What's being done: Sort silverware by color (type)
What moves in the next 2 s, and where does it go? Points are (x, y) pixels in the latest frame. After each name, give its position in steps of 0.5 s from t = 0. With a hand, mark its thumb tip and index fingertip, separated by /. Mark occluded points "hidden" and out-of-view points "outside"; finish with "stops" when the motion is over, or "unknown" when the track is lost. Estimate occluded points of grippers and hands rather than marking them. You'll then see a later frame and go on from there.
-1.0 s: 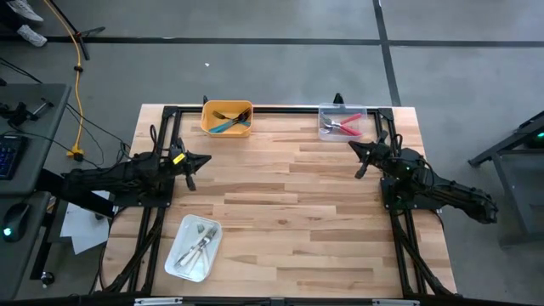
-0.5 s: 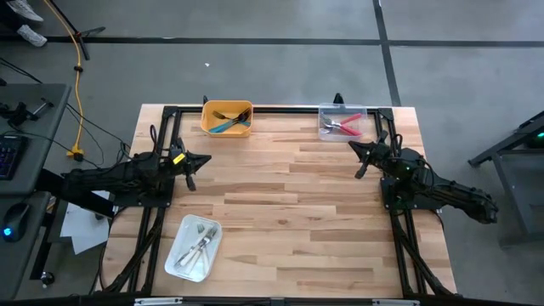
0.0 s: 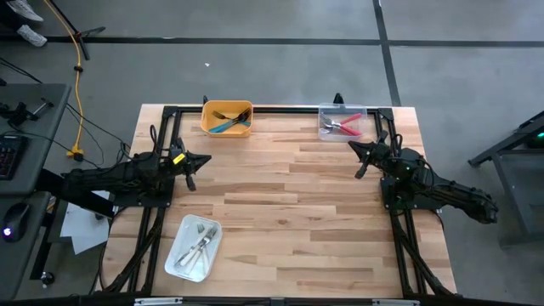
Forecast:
human hand: outside outside outside (20, 247)/(3, 236) (24, 235)/(11, 217)

